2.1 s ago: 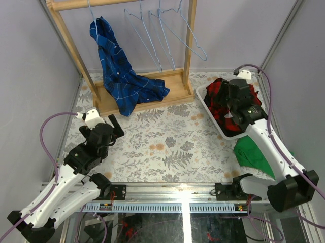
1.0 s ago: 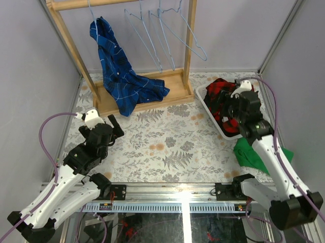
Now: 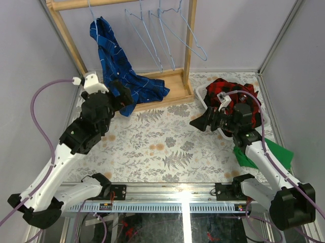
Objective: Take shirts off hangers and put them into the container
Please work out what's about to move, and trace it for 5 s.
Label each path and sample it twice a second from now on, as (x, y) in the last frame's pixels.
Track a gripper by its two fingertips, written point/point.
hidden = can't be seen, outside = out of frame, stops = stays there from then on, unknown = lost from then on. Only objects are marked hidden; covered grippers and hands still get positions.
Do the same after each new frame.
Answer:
blue plaid shirt: (123, 78) (123, 78) (123, 78) (123, 77) (123, 77) (124, 75) (125, 72) (123, 71) (122, 68) (119, 75) (121, 84)
light blue wire hanger: (102, 41) (102, 41) (102, 41) (102, 40) (101, 41) (104, 39) (104, 37) (102, 36) (99, 34) (99, 50) (107, 67)
robot's left gripper: (107, 95)/(127, 88) (99, 72)/(121, 64) (85, 66)/(106, 58) (97, 65)/(105, 62) (98, 62)/(98, 62) (102, 62)/(102, 61) (101, 58)/(101, 58) (98, 57)/(98, 56) (96, 56)/(96, 56) (98, 75)/(98, 75) (104, 96)/(104, 96)
robot's right gripper: (190, 122)/(199, 120) (190, 125)/(199, 124) (191, 125)/(201, 124) (192, 126)/(203, 126) (192, 126)/(203, 126) (192, 126)/(204, 126) (192, 126)/(204, 127) (192, 126)/(203, 127) (192, 126)/(203, 127) (192, 126)/(204, 127) (192, 125)/(203, 124)

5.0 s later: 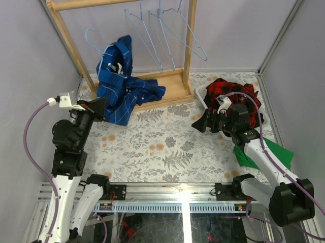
blue plaid shirt: (121, 85) (123, 103) (136, 118) (150, 132) (151, 137) (160, 144) (160, 145) stops
light blue wire hanger: (108, 68) (118, 86) (139, 101) (160, 117) (165, 122) (180, 144) (182, 142) (181, 141) (176, 143) stops
robot's left gripper: (105, 97)/(105, 97) (102, 114)/(102, 114) (116, 130)/(116, 130) (128, 136)/(128, 136) (135, 136)/(135, 136) (152, 149)/(152, 149) (154, 144)/(154, 144) (139, 129)/(153, 137) (157, 121)/(166, 131) (170, 118)/(175, 125) (175, 121)/(177, 123)
robot's right gripper: (192, 125)/(203, 124) (195, 128)/(205, 119) (196, 134)/(204, 120) (198, 140)/(206, 122) (196, 139)/(203, 122) (193, 138)/(198, 124) (187, 145)/(187, 139) (187, 140)/(187, 140) (179, 146)/(179, 146) (177, 147)/(177, 147) (177, 147)/(177, 147)

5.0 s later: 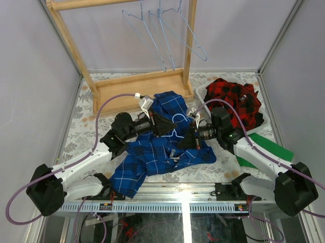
blue plaid shirt: (159, 147) (159, 147) (156, 145) (154, 145) (154, 145) (153, 145) (153, 142) (153, 142) (152, 142) (154, 141) (155, 140)
light blue wire hanger: (174, 142) (171, 141) (160, 137) (156, 136) (153, 136) (151, 135) (148, 132) stops
robot's left gripper: (176, 122)/(177, 123) (176, 124)/(176, 124) (158, 119)/(158, 119) (154, 119)/(154, 119) (152, 118)/(152, 118) (148, 117)/(148, 117) (145, 117)/(145, 117) (143, 116)/(143, 116) (142, 116)/(142, 116) (141, 115)/(141, 116) (145, 117)/(145, 117)
robot's right gripper: (177, 147)/(177, 147) (177, 147)/(177, 144) (181, 133)/(190, 123) (175, 138)/(185, 128) (172, 136)/(176, 132) (179, 128)/(179, 128) (187, 124)/(187, 124) (181, 129)/(190, 123) (173, 133)/(184, 126) (185, 121)/(186, 120) (188, 120)/(191, 119)

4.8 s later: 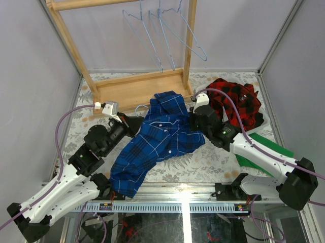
blue plaid shirt: (155, 140) (155, 141) (155, 141) (157, 141) (155, 142) (149, 143) (145, 143) (144, 143) (143, 143) (146, 145) (149, 146)
light blue wire hanger: (146, 131) (146, 132) (148, 133) (148, 135) (145, 137) (142, 137) (140, 137) (139, 136) (142, 137) (150, 141) (154, 141)
robot's left gripper: (143, 117)/(144, 117) (146, 118)/(146, 118) (144, 118)/(144, 118) (144, 122)/(144, 122) (141, 122)/(141, 122) (136, 122)/(136, 122) (134, 120)/(134, 120) (131, 118)/(131, 118) (133, 117)/(133, 117) (150, 122)/(150, 122) (155, 124)/(155, 124)
robot's right gripper: (189, 119)/(190, 119) (177, 126)/(185, 122) (186, 122)/(188, 121) (188, 121)/(193, 120) (185, 126)/(194, 123) (182, 130)/(189, 124) (178, 137)/(184, 129) (179, 142)/(182, 131) (188, 138)/(196, 124) (180, 141)/(183, 130) (172, 146)/(173, 140)

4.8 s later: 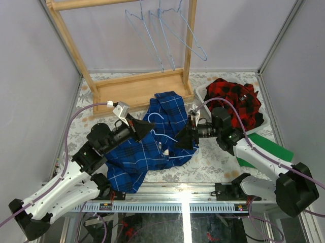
light blue wire hanger: (153, 144) (157, 136) (158, 134) (162, 132) (168, 130) (174, 128) (176, 126) (168, 130) (169, 129) (172, 127) (167, 136)
robot's left gripper: (155, 124)/(155, 124) (148, 118)/(157, 122) (143, 120)/(155, 122) (148, 124)/(154, 124) (131, 123)/(131, 123) (123, 124)/(123, 124) (130, 126)/(130, 125) (131, 125)/(131, 125) (120, 121)/(120, 121) (120, 123)/(134, 122) (138, 126)/(151, 137)
robot's right gripper: (174, 146)/(174, 138) (171, 139)/(171, 139) (172, 135)/(172, 135) (173, 134)/(173, 134) (178, 135)/(178, 135) (194, 135)/(194, 135) (196, 134)/(196, 134) (184, 141)/(184, 141) (184, 143)/(184, 143) (190, 136)/(190, 136) (187, 143)/(187, 143)

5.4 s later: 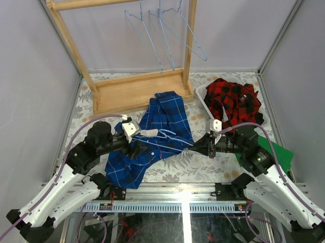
light blue wire hanger: (167, 141) (167, 145) (167, 143) (167, 139) (166, 139) (165, 138) (164, 135) (164, 136) (164, 136) (161, 128) (149, 115)
robot's left gripper: (140, 135)/(147, 147) (141, 145)/(141, 146) (140, 147)/(140, 147) (142, 145)/(142, 145) (143, 147)/(143, 147) (141, 141)/(141, 141) (144, 141)/(144, 141) (147, 143)/(147, 143) (146, 143)/(149, 146) (145, 142)/(145, 142) (134, 130)/(134, 130)
robot's right gripper: (188, 147)/(188, 147) (189, 148)/(189, 148) (189, 145)/(191, 138) (187, 139)/(195, 126) (193, 126)/(208, 116) (186, 131)/(199, 119) (168, 121)/(176, 119) (172, 117)/(174, 117) (173, 117)/(173, 117) (173, 118)/(179, 115) (180, 117)/(190, 113)

